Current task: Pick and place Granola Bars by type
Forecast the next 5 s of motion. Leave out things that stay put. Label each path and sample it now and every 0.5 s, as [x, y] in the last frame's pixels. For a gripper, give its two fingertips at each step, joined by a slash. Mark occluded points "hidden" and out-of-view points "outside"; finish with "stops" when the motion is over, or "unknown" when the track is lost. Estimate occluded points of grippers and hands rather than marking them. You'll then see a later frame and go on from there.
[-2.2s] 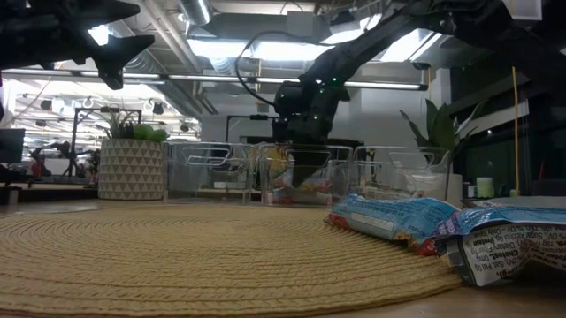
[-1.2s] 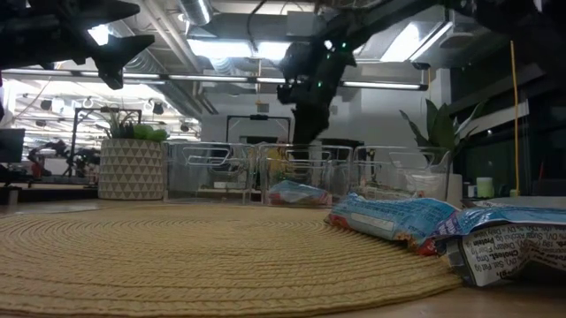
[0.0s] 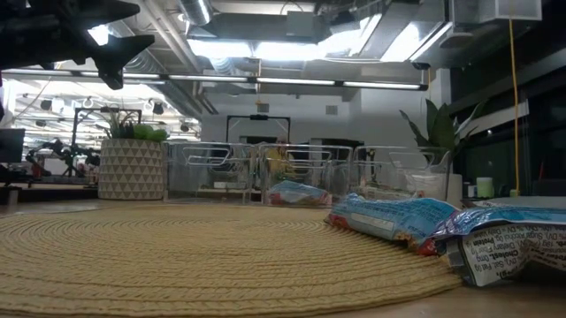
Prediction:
light blue and red granola bar: [396, 221] [396, 221] [396, 221] [396, 221] [396, 221] [400, 221] [403, 219] [408, 208] [367, 131] [308, 38] [308, 11]
robot's right gripper: outside outside [519, 25]/[519, 50] [411, 38]/[420, 81] [359, 163]/[389, 179] [378, 210]/[406, 215] [377, 215]/[405, 219] [390, 216]/[398, 218] [359, 158]/[364, 161] [295, 49]/[299, 53] [294, 19]/[296, 23]

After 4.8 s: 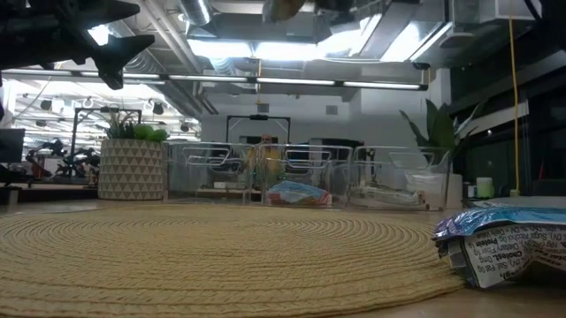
light blue and red granola bar: [285, 5] [323, 33] [321, 63] [311, 84] [304, 129] [300, 149] [296, 168] [296, 171] [299, 192] stops
robot's right gripper: [283, 12]/[286, 16] [312, 46]/[312, 48] [312, 61]/[311, 62] [305, 84]/[302, 84] [299, 124]/[296, 124] [289, 144]/[287, 144] [290, 165]/[288, 165] [289, 165]/[286, 165] [295, 163]/[289, 160] [291, 102]/[290, 101] [306, 30]/[308, 36]

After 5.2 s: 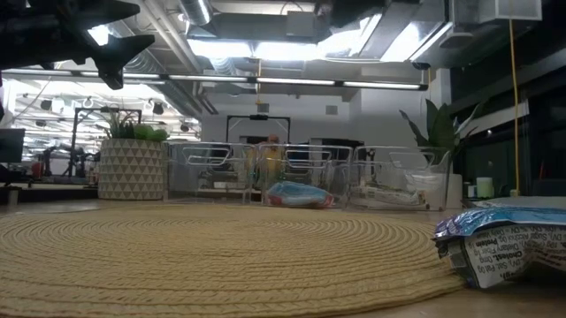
robot's left gripper: [157, 39]/[145, 12] [157, 39]/[145, 12] [157, 39]/[145, 12] [157, 39]/[145, 12] [157, 39]/[145, 12] [157, 39]/[145, 12] [157, 39]/[145, 12] [157, 39]/[145, 12] [156, 32]/[143, 4] [155, 26]/outside outside
robot's right gripper: [335, 20]/[338, 27] outside outside [475, 88]/[486, 103] [484, 148]/[509, 166] [486, 201]/[524, 217] [506, 228]/[526, 231] [487, 152]/[491, 154] [370, 4]/[373, 7] outside outside

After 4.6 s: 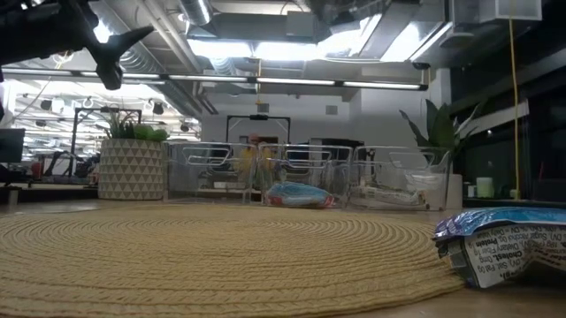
robot's left gripper: [156, 28]/outside outside outside outside outside outside outside outside outside outside [232, 82]/[233, 81]

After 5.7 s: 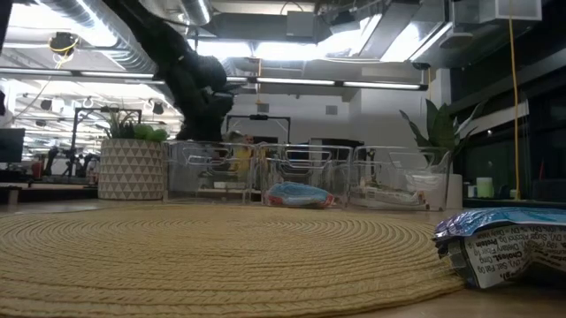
grey-wrapped granola bar: [215, 150] [215, 163] [214, 177] [214, 190] stops
blue and purple granola bar with nutrition label: [507, 246] [507, 246] [507, 246] [507, 246] [507, 246] [507, 246] [507, 246] [507, 246] [507, 246] [507, 243] [518, 212]
clear plastic bin: [210, 172] [205, 172] [200, 172] [195, 172] stops
robot's left gripper: [219, 154]/[220, 153] [211, 177]/[212, 177] [202, 184]/[205, 183] [213, 163]/[221, 160] [227, 105]/[233, 101] [207, 7]/outside outside [161, 5]/outside outside outside outside

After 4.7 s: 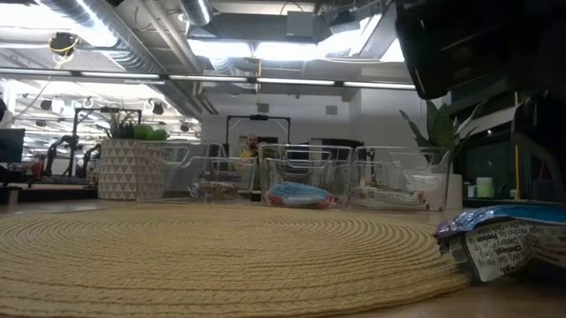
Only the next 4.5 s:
blue and purple granola bar with nutrition label: [508, 241] [525, 193] [517, 65] hidden hidden hidden hidden hidden hidden hidden
robot's right gripper: outside outside [529, 76]/[527, 81] outside outside outside outside outside outside outside

